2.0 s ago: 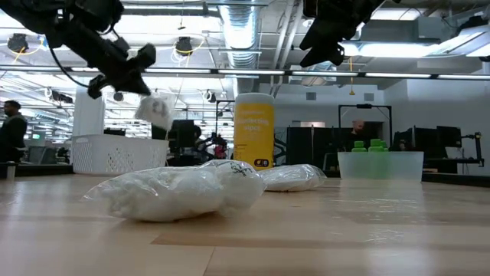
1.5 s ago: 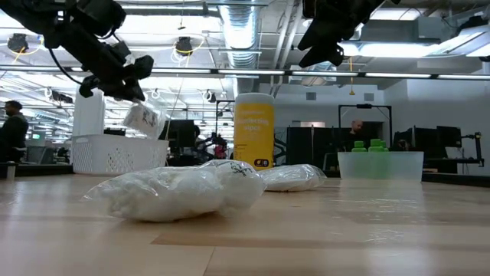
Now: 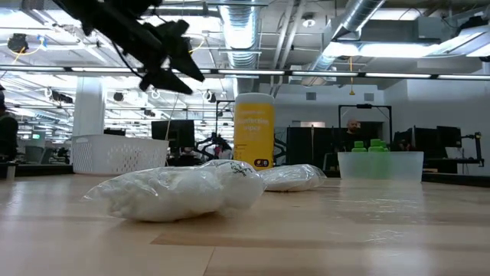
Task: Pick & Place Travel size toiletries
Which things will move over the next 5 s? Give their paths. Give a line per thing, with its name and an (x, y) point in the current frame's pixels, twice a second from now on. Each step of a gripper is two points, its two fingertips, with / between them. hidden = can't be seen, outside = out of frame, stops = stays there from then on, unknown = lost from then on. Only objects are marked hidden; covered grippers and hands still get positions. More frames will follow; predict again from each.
clear bag of white cotton items: (289, 178) (289, 178) (289, 178) (289, 178) (289, 178) (289, 178) (289, 178) (289, 178) (289, 178) (288, 173) (288, 159)
robot's left gripper: (193, 91)/(205, 79) (224, 122)/(235, 109) (253, 134)/(265, 123) (255, 134)/(269, 122) (255, 130)/(270, 118) (254, 129)/(270, 117) (260, 134)/(277, 122) (263, 140)/(280, 126) (257, 149)/(273, 138) (256, 182)/(277, 172) (253, 186)/(265, 180)
robot's right gripper: outside outside outside/(363, 4) (376, 17)/(363, 40) (368, 48)/(358, 70) (374, 36)/(362, 58) outside (394, 28)/(394, 28) (387, 67)/(386, 67) stops

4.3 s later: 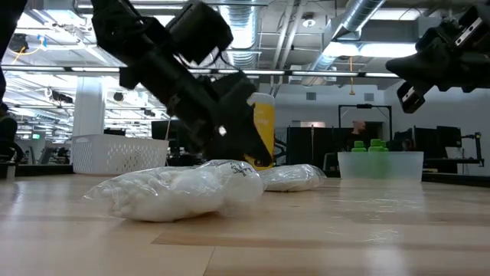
clear bag of white cotton items: (289, 178) (288, 165) (287, 152) (275, 135) (219, 103) (163, 71) (136, 104) (120, 123) hidden hidden hidden
robot's left gripper: (254, 169)/(272, 161) (250, 186)/(270, 177) (261, 183)/(262, 183) (268, 122)/(269, 122) (214, 58)/(214, 57) (155, 67)/(155, 66) (124, 98)/(124, 98) (106, 121)/(110, 121) (111, 125)/(132, 122) (159, 91)/(169, 66) (182, 86)/(177, 43)

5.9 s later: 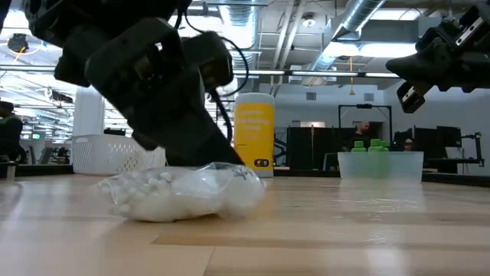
clear bag of cotton balls: (181, 192) (193, 177) (205, 161) (204, 127) (181, 66) (151, 90) (132, 120) hidden hidden hidden hidden
robot's left gripper: (245, 189)/(245, 173) (238, 199)/(241, 190) (232, 190)/(232, 190) (262, 53)/(262, 53) (198, 31)/(198, 31) (159, 73)/(159, 73) (137, 109)/(137, 109) (132, 110)/(145, 108) (150, 87)/(163, 74) (168, 38)/(172, 24) outside

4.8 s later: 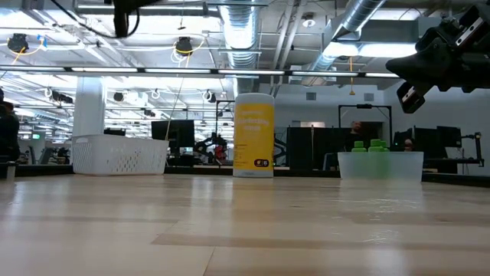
robot's left gripper: outside outside outside (128, 4)/(128, 4) (124, 30)/(124, 30) (126, 54)/(126, 54) (135, 71)/(135, 71) (137, 78)/(137, 78) stops

